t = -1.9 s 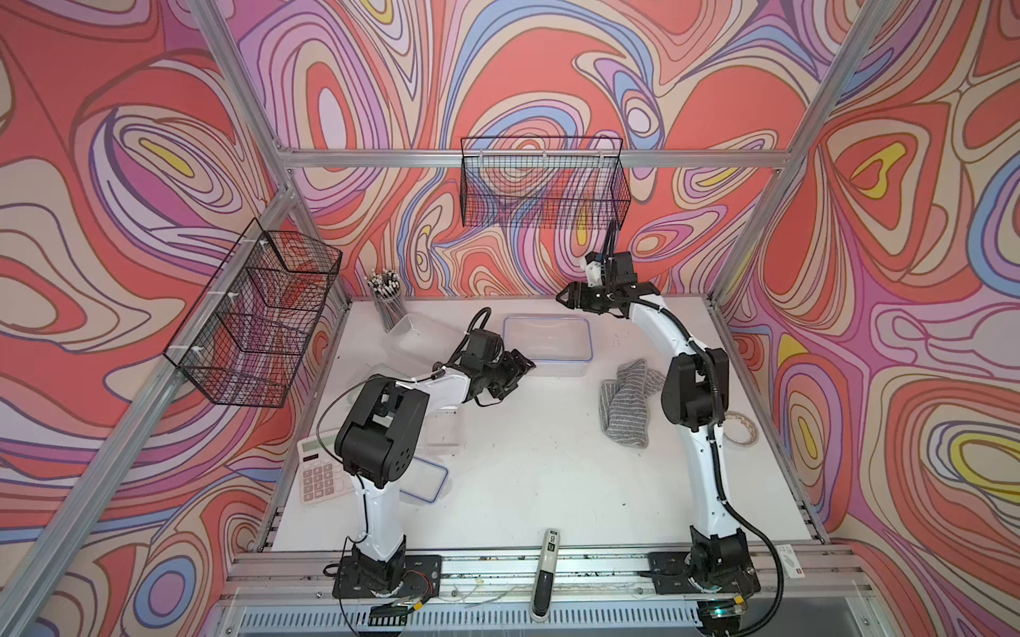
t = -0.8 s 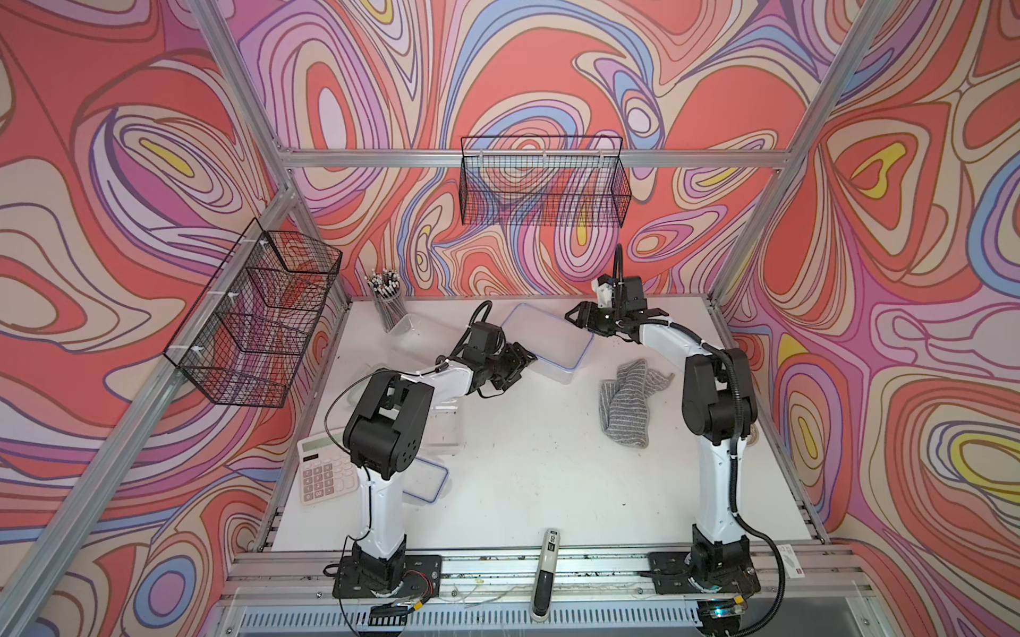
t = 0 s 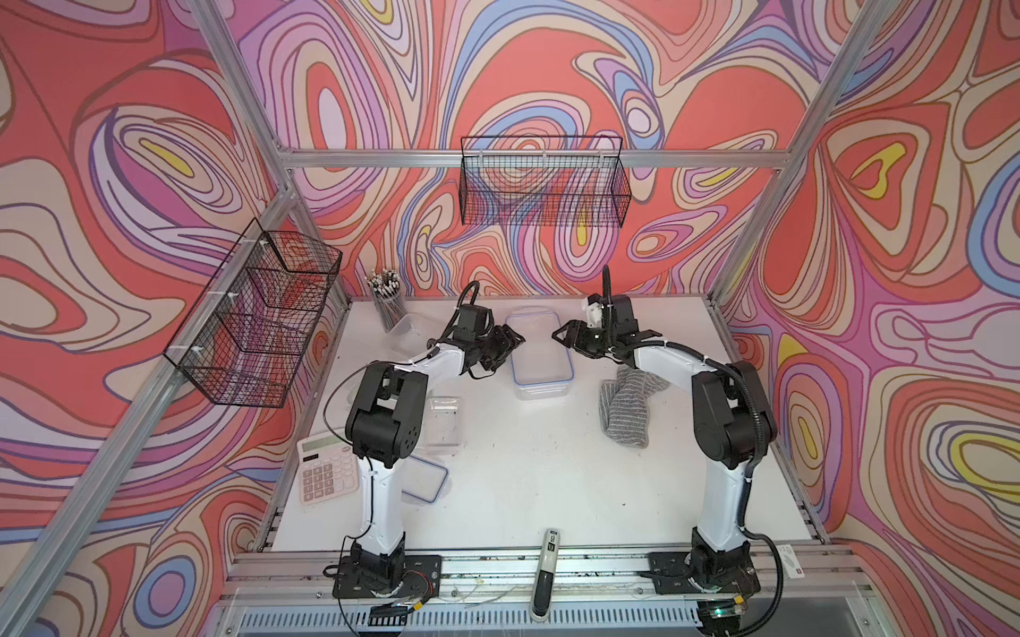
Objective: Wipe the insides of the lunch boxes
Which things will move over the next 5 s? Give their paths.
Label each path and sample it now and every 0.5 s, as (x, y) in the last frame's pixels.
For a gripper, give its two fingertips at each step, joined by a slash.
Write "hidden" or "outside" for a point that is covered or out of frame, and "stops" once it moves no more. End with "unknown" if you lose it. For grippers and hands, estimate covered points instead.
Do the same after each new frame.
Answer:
right gripper: (553, 334)/(564, 346) (553, 333)/(564, 344) (562, 342)/(575, 356) (566, 339)/(577, 357) (564, 341)/(577, 362) (566, 341)/(577, 365) (567, 341)/(577, 365) (568, 341)/(577, 365) (568, 346)/(576, 367) (564, 351)/(574, 370) (558, 353)/(569, 371)

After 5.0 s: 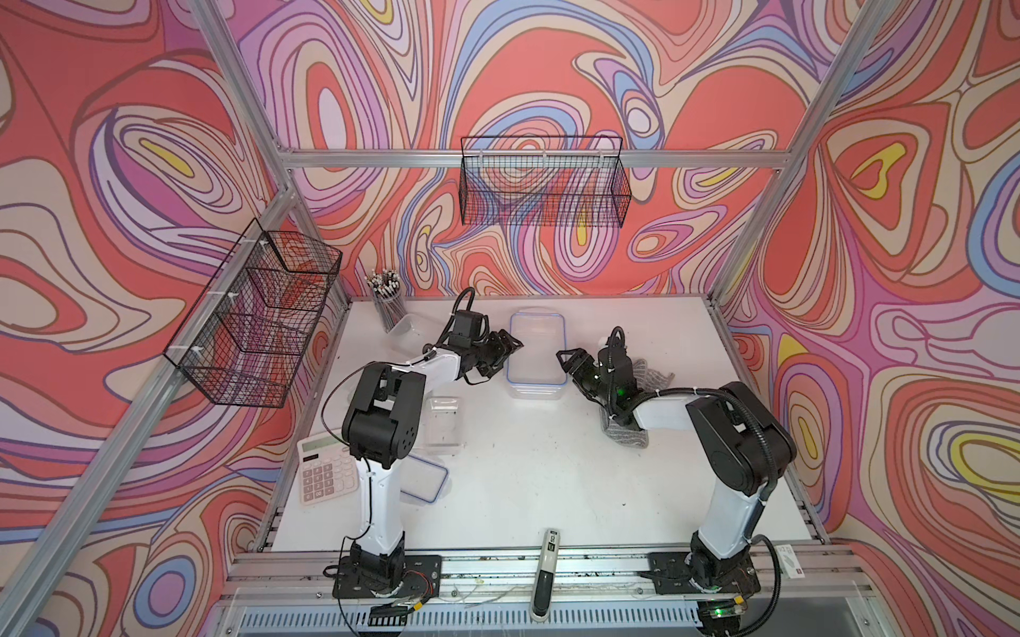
left gripper: (523, 344)/(508, 357) (510, 341)/(497, 354) (496, 339)/(486, 352) (499, 346)/(490, 360) (505, 349)/(498, 365) (510, 353)/(505, 369) (508, 357)/(505, 369) (507, 353)/(504, 367) (508, 347)/(504, 365) (509, 350)/(506, 366) (511, 356)/(508, 368)
right gripper: (558, 354)/(569, 371) (561, 347)/(571, 363) (551, 320)/(559, 334) (541, 337)/(547, 349) (538, 344)/(542, 356) (535, 351)/(538, 362) stops

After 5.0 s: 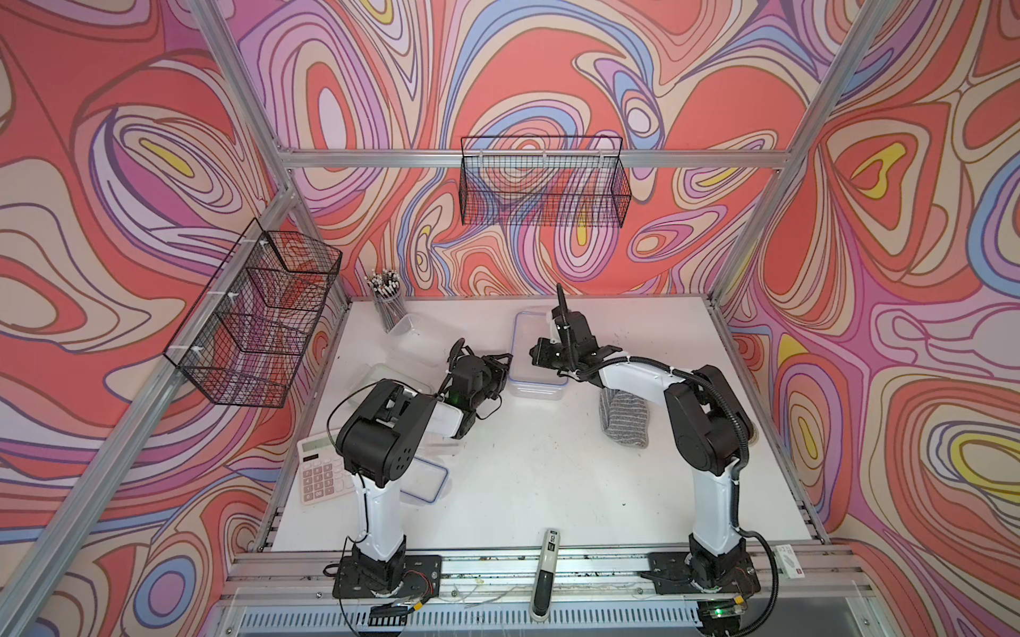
large blue-rimmed lid: (540, 347) (544, 345) (548, 343) (555, 336) (571, 331) (573, 320) (512, 296) (480, 339) (479, 352) (482, 356) (484, 361)
left gripper: (512, 357)/(508, 368) (514, 358)/(512, 366) (517, 354)/(514, 361) (528, 340)/(526, 346) (562, 327)/(559, 334) (567, 316)/(563, 323) (507, 296)/(504, 307) (483, 342)/(484, 352) (489, 354)/(490, 364) (500, 358)/(499, 367) (511, 362)/(508, 371)
right gripper: (531, 352)/(534, 365) (531, 352)/(534, 364) (537, 347)/(540, 360) (559, 332)/(561, 347) (582, 330)/(582, 344) (597, 330)/(597, 344) (602, 330)/(602, 346) (593, 333)/(591, 349) stops

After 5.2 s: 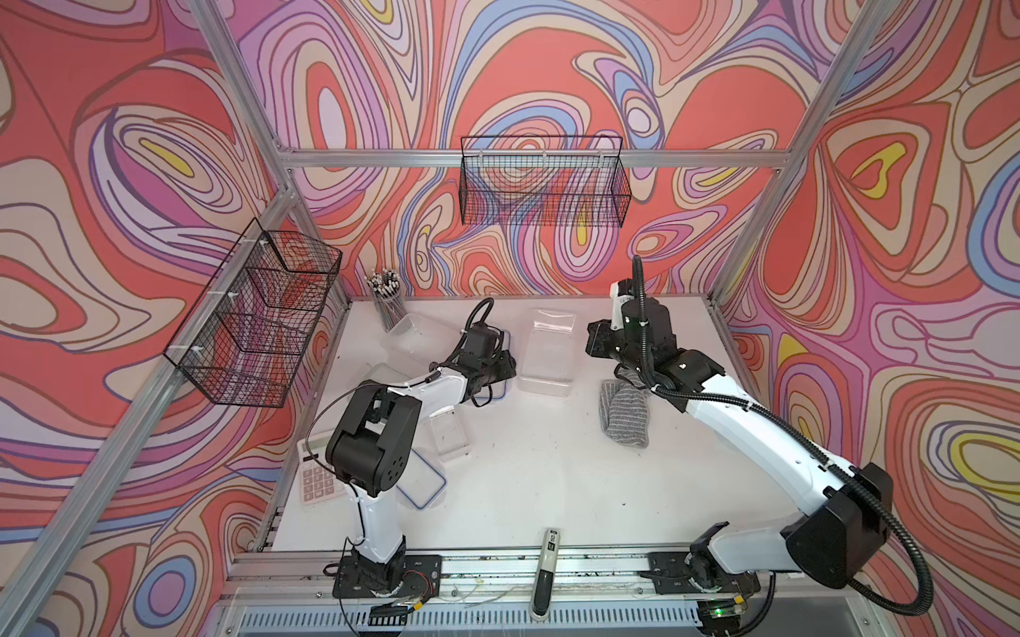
large clear lunch box: (550, 354) (550, 354) (550, 354) (550, 354) (550, 354) (550, 356) (553, 363) (555, 380) (556, 391) stops
grey striped cloth: (628, 403) (628, 403) (628, 403) (620, 407) (621, 383) (591, 341) (553, 352) (554, 384) (555, 389) (556, 391) (552, 404)
left gripper: (515, 363)/(512, 373) (519, 348)/(517, 359) (524, 333)/(523, 345) (528, 342)/(524, 354) (528, 349)/(523, 357) (530, 357)/(524, 363) (534, 371)/(528, 376) (535, 389)/(529, 394) (536, 402)/(529, 406) stops
right gripper: (588, 338)/(586, 352) (598, 359)/(608, 371) (607, 381)/(629, 390) (614, 397)/(625, 402) (618, 372)/(622, 378) (595, 326)/(598, 334) (551, 333)/(555, 341) (548, 367)/(552, 374) (546, 369)/(550, 376) (551, 374)/(557, 381) (547, 398)/(552, 405)

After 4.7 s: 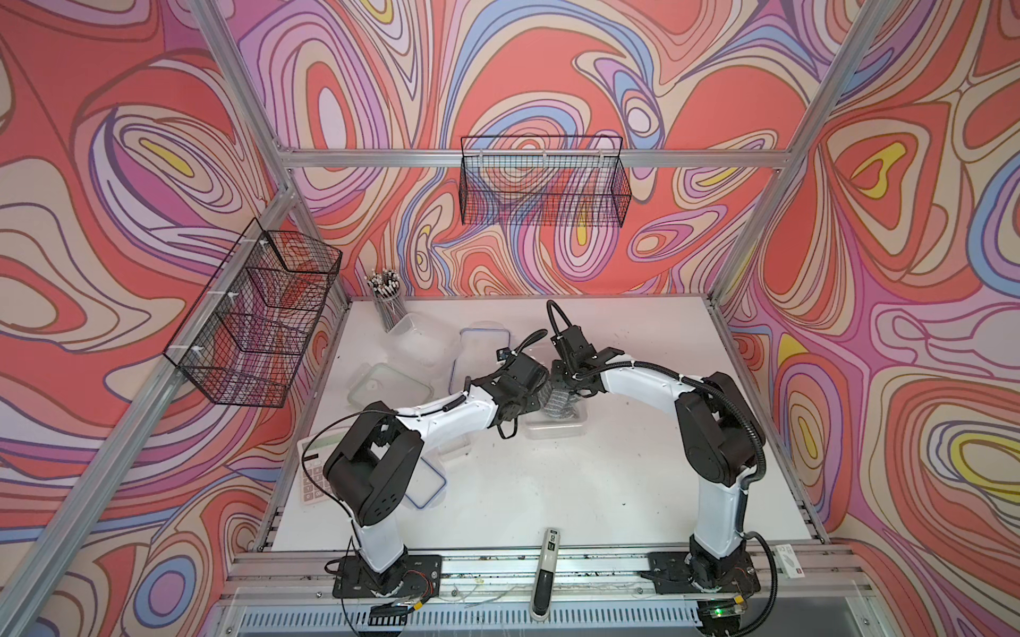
grey striped cloth: (556, 397) (550, 409) (540, 406) (543, 387) (548, 368) (559, 374) (556, 411) (548, 417) (539, 399) (545, 389) (555, 397)
right gripper: (555, 382)/(561, 389) (542, 409)/(547, 416) (535, 404)/(540, 411) (540, 381)/(545, 387) (540, 355)/(545, 361) (555, 361)/(559, 368) (563, 400)/(567, 406) (545, 414)/(551, 420) (539, 391)/(545, 398) (542, 379)/(548, 386) (548, 391)/(554, 397)

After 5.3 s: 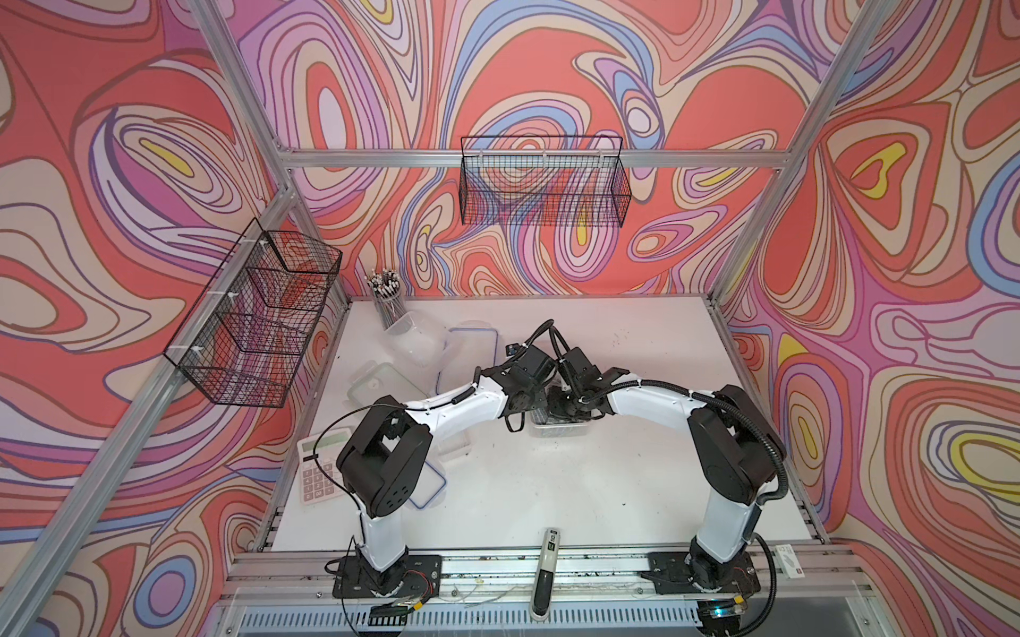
grey striped cloth: (556, 408) (555, 395) (564, 389) (556, 400) (550, 406) (548, 402) (548, 396) (552, 386) (553, 394) (554, 394) (556, 385)
right gripper: (550, 406)/(556, 412) (547, 385)/(553, 392) (556, 374)/(563, 381) (550, 393)/(557, 400) (543, 404)/(550, 411) (540, 400)/(546, 406) (539, 392)/(545, 398) (543, 380)/(550, 386) (545, 390)/(551, 396) (547, 389)/(553, 395) (550, 377)/(556, 384)

